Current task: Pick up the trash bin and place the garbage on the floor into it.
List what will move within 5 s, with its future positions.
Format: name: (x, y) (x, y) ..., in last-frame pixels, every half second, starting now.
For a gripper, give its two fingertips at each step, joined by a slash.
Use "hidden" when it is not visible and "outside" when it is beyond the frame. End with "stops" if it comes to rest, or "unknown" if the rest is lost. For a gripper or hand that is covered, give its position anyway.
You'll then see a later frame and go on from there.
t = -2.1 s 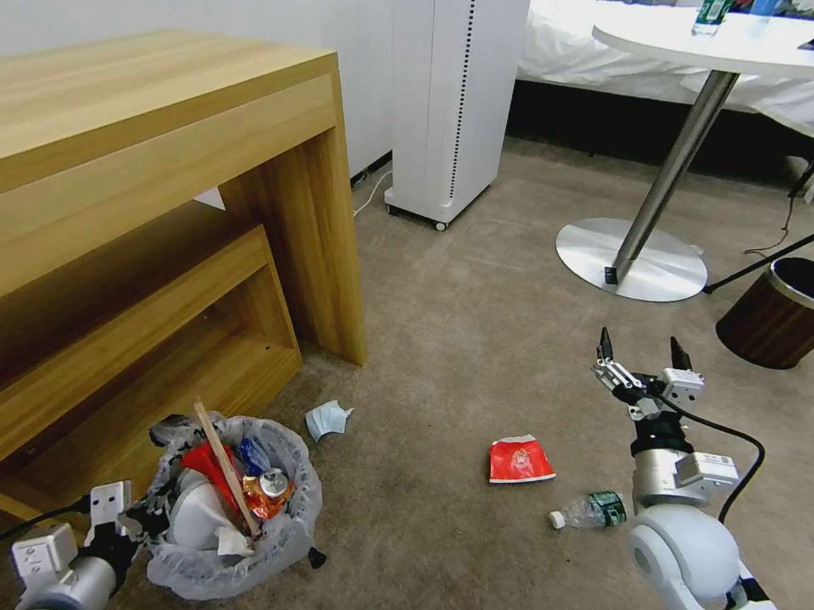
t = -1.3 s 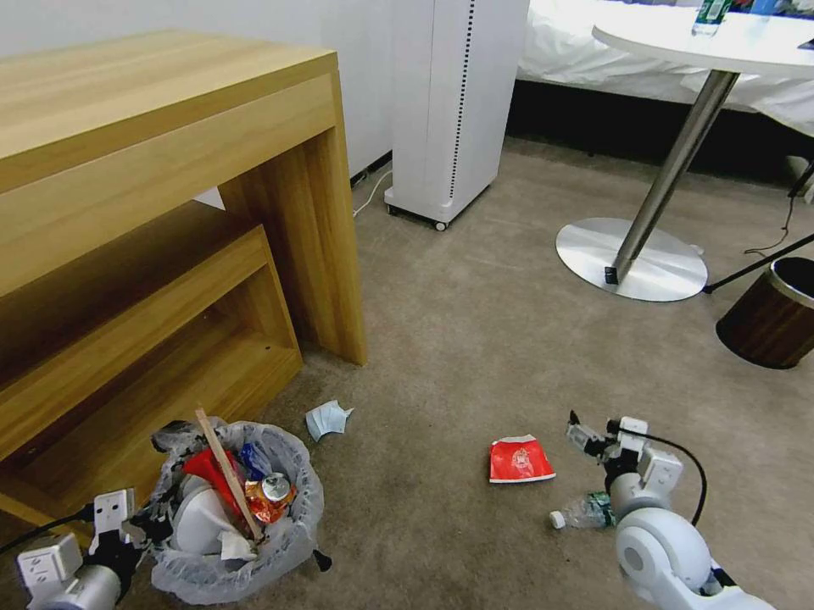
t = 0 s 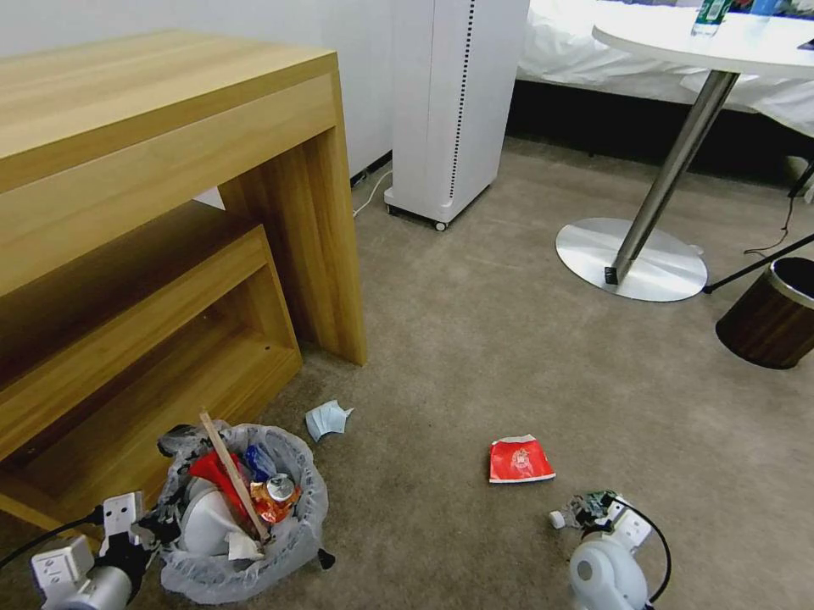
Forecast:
trash bin with plastic liner: (243, 512) (240, 516) (243, 514) (246, 512) (252, 506) (259, 501) (262, 499) (260, 498) (259, 492) (259, 487) (258, 484)
plastic bottle with green label: (590, 512) (586, 507) (586, 493) (580, 473) (523, 437) (465, 401) (426, 371) (357, 372) (299, 400) (277, 430) (261, 455)
robot's left gripper: (182, 493)/(183, 492) (177, 497)/(178, 497) (183, 493)/(184, 493) (182, 493)/(182, 493) (183, 490)/(183, 490) (197, 479)/(198, 479) (203, 477)/(203, 477) (199, 476)/(200, 475) (197, 470)/(197, 470) (198, 465)/(198, 465) (197, 463)/(198, 463)
robot's right gripper: (620, 535)/(580, 500) (605, 516)/(572, 487) (602, 511)/(584, 497) (601, 462)/(599, 460) (496, 330)/(494, 330) (449, 366)/(448, 368) (448, 378)/(447, 379) (374, 356)/(374, 357) (301, 400)/(300, 401) (271, 426)/(270, 427) (261, 453)/(260, 454)

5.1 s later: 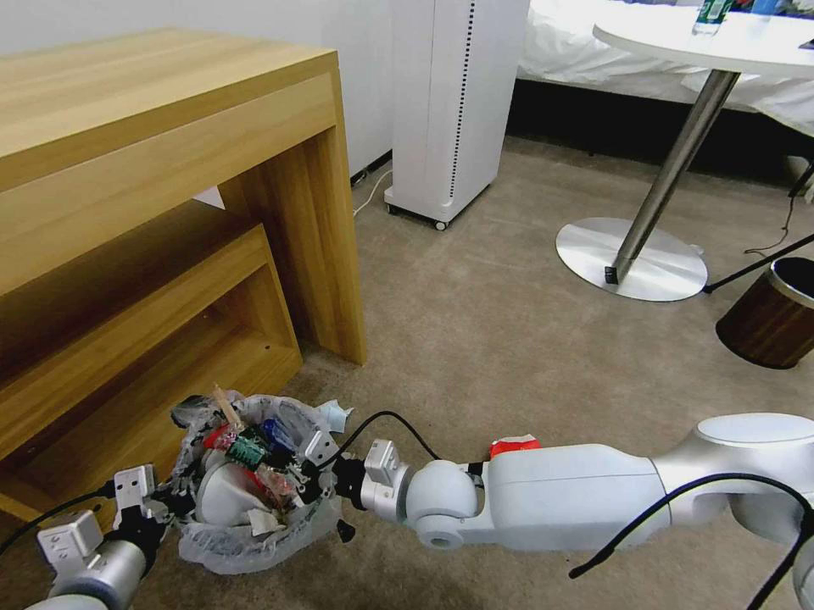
plastic bottle with green label: (258, 460) (257, 451) (266, 446) (268, 445) (267, 447) (268, 451) (270, 452) (270, 451) (272, 451) (274, 450) (282, 444)
robot's right gripper: (262, 456)/(261, 457) (266, 441)/(249, 465) (283, 438)/(247, 491) (287, 443)/(253, 505) (276, 414)/(238, 477) (403, 298)/(354, 322) (506, 330)/(457, 349) (535, 395)/(505, 441) (559, 423)/(544, 467) (562, 424)/(545, 462) (534, 422)/(520, 453)

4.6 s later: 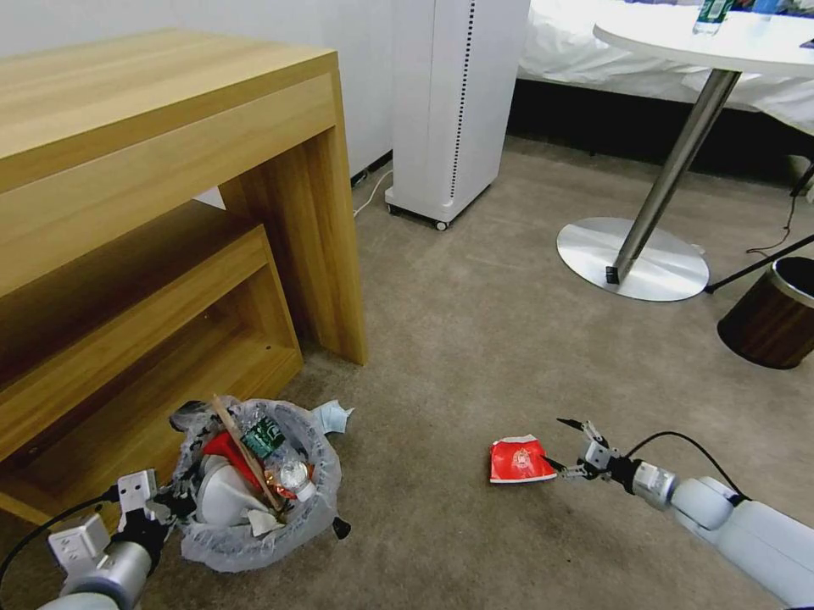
red paper bag: (520, 460) (520, 460) (517, 466) (516, 470) (506, 463) (483, 435) (383, 370) (256, 391) (226, 459) (245, 468) (257, 471)
robot's right gripper: (558, 418)/(540, 454) (526, 425)/(513, 456) (516, 438)/(508, 459) (519, 456)/(519, 456) (515, 447)/(515, 447) (498, 428)/(498, 429) (412, 365)/(412, 365) (294, 381)/(294, 381) (261, 450)/(261, 450) (275, 459)/(275, 460) (284, 446)/(280, 454)

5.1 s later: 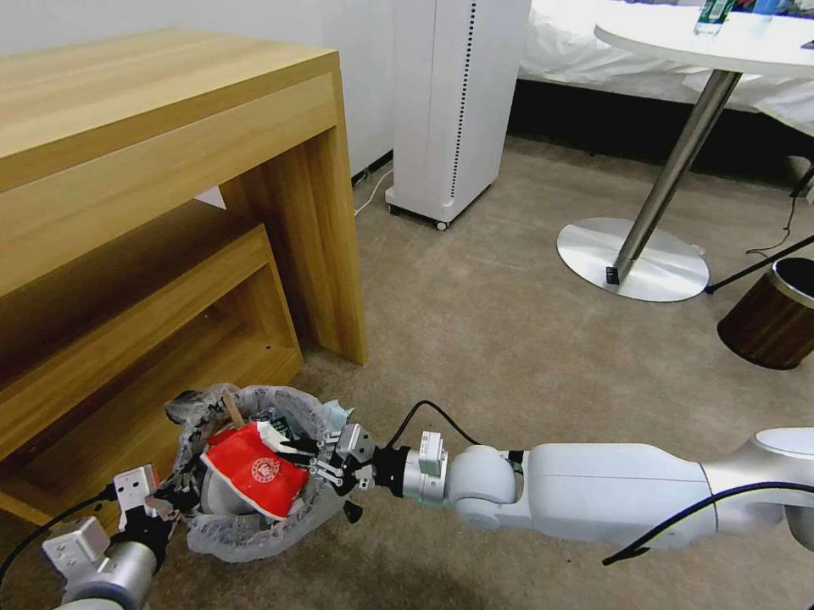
trash bin with plastic liner: (258, 473) (256, 477) (249, 490) (238, 501) (233, 505) (233, 506) (230, 505) (229, 509) (227, 512) (228, 512) (235, 513)
plastic bottle with green label: (280, 446) (276, 451) hidden (258, 476) (253, 479) (253, 480) (250, 479) (249, 482) (247, 484) (248, 485) (256, 487)
red paper bag: (257, 470) (260, 473) (249, 484) (241, 495) (235, 498) (235, 499) (233, 499) (231, 501) (231, 503) (232, 504) (239, 507)
light blue face mask: (327, 419) (327, 419) (327, 419) (327, 419) (327, 419) (327, 419) (339, 418) (352, 414) (352, 414) (353, 415) (354, 422)
robot's left gripper: (197, 458)/(198, 458) (195, 461)/(196, 461) (183, 474)/(184, 474) (173, 484)/(173, 484) (166, 488)/(167, 488) (167, 490)/(167, 490) (164, 491)/(164, 491) (162, 495)/(163, 495) (160, 499)/(161, 498) (160, 497)/(161, 497) (167, 496)/(168, 496)
robot's right gripper: (283, 442)/(277, 455) (296, 403)/(271, 450) (357, 304)/(317, 350) (444, 242)/(397, 271) (586, 247)/(527, 255) (598, 265)/(539, 271) (594, 268)/(536, 275) (591, 275)/(534, 279) (592, 280)/(535, 284) (592, 281)/(535, 286) (587, 283)/(530, 289)

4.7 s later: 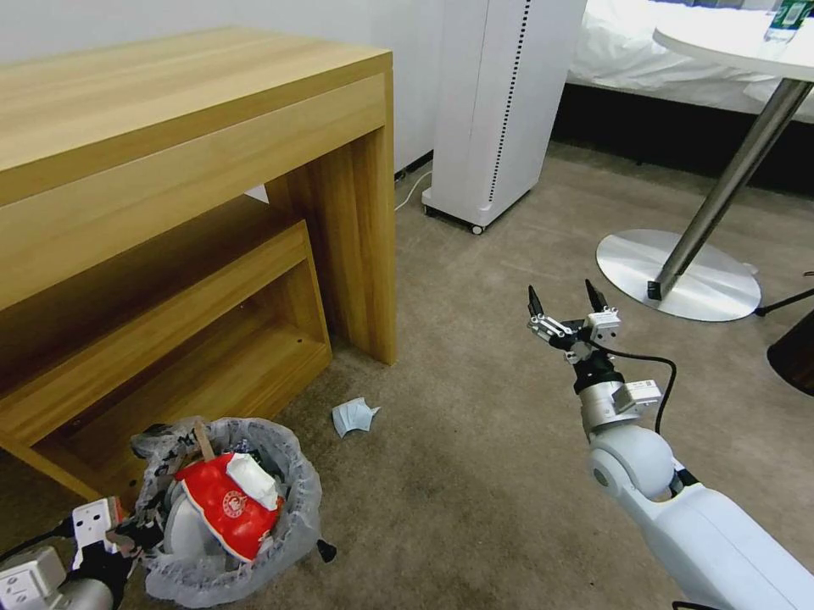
trash bin with plastic liner: (229, 511) (241, 514) (250, 519) (252, 524) (251, 525) (252, 523) (257, 520) (254, 521) (247, 529) (240, 529) (234, 529)
plastic bottle with green label: (249, 484) (262, 489) (271, 495) (273, 499) (272, 500) (271, 501) hidden hidden hidden hidden hidden
red paper bag: (233, 503) (244, 510) (252, 518) (254, 524) (253, 524) (255, 522) (260, 516) (257, 517) (249, 526) (243, 526) (238, 526)
light blue face mask: (354, 416) (354, 428) (353, 439) (351, 454) (348, 468) stops
robot's left gripper: (162, 495)/(162, 495) (177, 495)/(177, 494) (183, 500)/(184, 500) (187, 503)/(188, 503) (185, 504)/(186, 504) (184, 505)/(185, 505) (196, 499)/(197, 499) (191, 499)/(192, 499) (183, 510)/(184, 510) (179, 507)/(179, 507) (174, 507)/(174, 506)
robot's right gripper: (589, 282)/(532, 288) (586, 283)/(530, 289) (583, 283)/(527, 290) (577, 285)/(522, 291) (558, 288)/(504, 295) (476, 324)/(433, 333) (432, 406)/(393, 424) (423, 421)/(386, 444) (423, 418)/(387, 442) (406, 416)/(373, 442) (371, 425)/(340, 456)

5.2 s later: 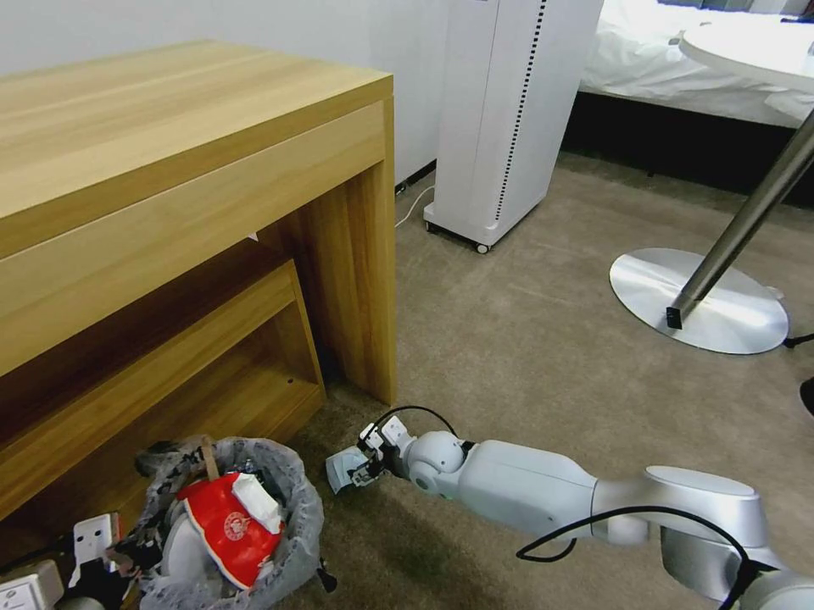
trash bin with plastic liner: (232, 529) (221, 533) (228, 530) (234, 528) (236, 526) (239, 527) (244, 529) (249, 522) stops
red paper bag: (235, 526) (225, 530) (230, 527) (237, 525) (239, 524) (242, 526) (247, 527) (253, 522) (253, 520) (252, 517) (251, 513)
light blue face mask: (348, 468) (348, 468) (348, 468) (347, 466) (348, 464) (368, 435) (338, 361) (203, 449) (200, 496) (197, 511) (220, 506)
robot's left gripper: (170, 507)/(171, 507) (148, 525)/(149, 525) (156, 518)/(157, 518) (164, 515)/(164, 515) (166, 512)/(167, 512) (170, 513)/(171, 513) (177, 512)/(178, 512) (181, 507)/(181, 507) stops
robot's right gripper: (374, 429)/(342, 460) (371, 440)/(344, 468) (371, 453)/(349, 477) (362, 455)/(345, 474) (357, 464)/(356, 466) (378, 437)/(378, 437) (348, 364)/(348, 364) (236, 450)/(236, 450) (228, 494)/(228, 494) (224, 509)/(224, 510) (245, 507)/(243, 509)

